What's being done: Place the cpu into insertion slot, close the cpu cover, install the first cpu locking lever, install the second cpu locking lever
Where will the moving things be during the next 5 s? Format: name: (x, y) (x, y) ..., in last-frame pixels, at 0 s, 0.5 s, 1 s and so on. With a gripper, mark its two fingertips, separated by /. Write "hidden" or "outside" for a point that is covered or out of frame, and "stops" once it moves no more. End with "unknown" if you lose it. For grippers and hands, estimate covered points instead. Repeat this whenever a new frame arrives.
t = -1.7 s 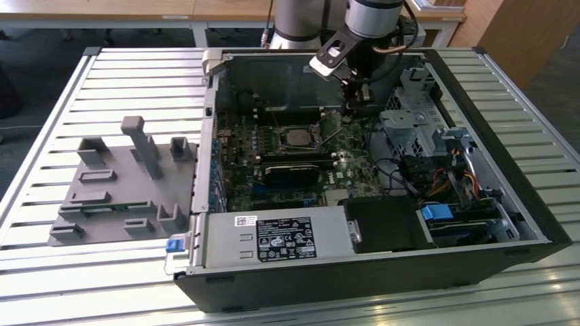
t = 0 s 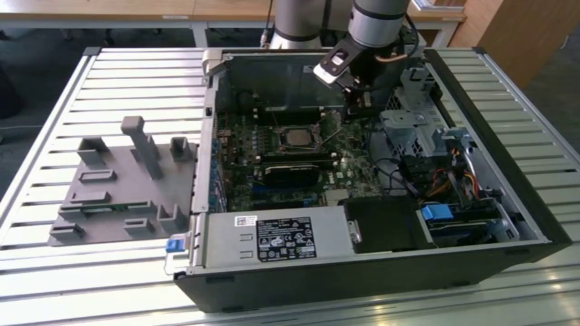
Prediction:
gripper: (353, 130)/(353, 130) (353, 132)/(353, 131) (352, 132)/(352, 132) (351, 132)/(351, 132) (349, 132)/(349, 132) (347, 132)/(347, 132) (346, 133)/(346, 132) (345, 133)/(345, 132) (343, 133)/(343, 133) stops

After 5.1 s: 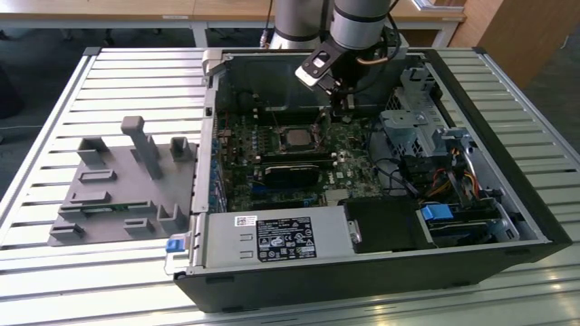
metal cpu socket cover: (324, 124) (323, 124) (322, 123) (321, 123) (319, 123) (318, 123) (317, 123) (315, 123) (314, 123) stops
gripper: (339, 134)/(339, 133) (337, 134)/(337, 134) (336, 134)/(335, 134) (333, 135)/(333, 135) (331, 136)/(331, 136) (329, 137)/(329, 137) (326, 138)/(326, 138) (324, 139)/(324, 139) (321, 140)/(321, 139) stops

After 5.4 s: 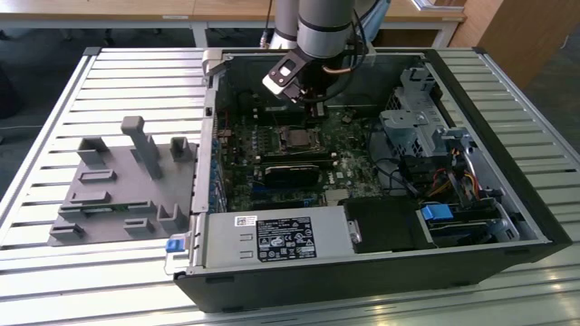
gripper: (313, 141)/(313, 141) (308, 143)/(308, 142) (307, 143)/(307, 143) (307, 143)/(307, 143) (307, 143)/(306, 143) (306, 144)/(306, 143) (306, 144)/(306, 143) (306, 144)/(306, 144) (304, 145)/(304, 144) (301, 146)/(301, 146) (299, 147)/(298, 147)

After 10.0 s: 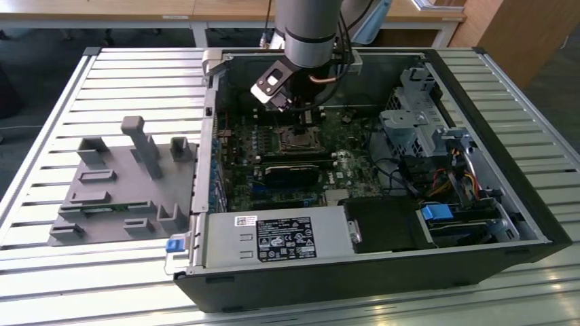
gripper: (304, 148)/(304, 147) (304, 147)/(304, 147) (304, 147)/(304, 147) (304, 145)/(304, 145) (304, 144)/(304, 143) (304, 142)/(304, 141) (304, 139)/(304, 139) (305, 135)/(305, 135) stops

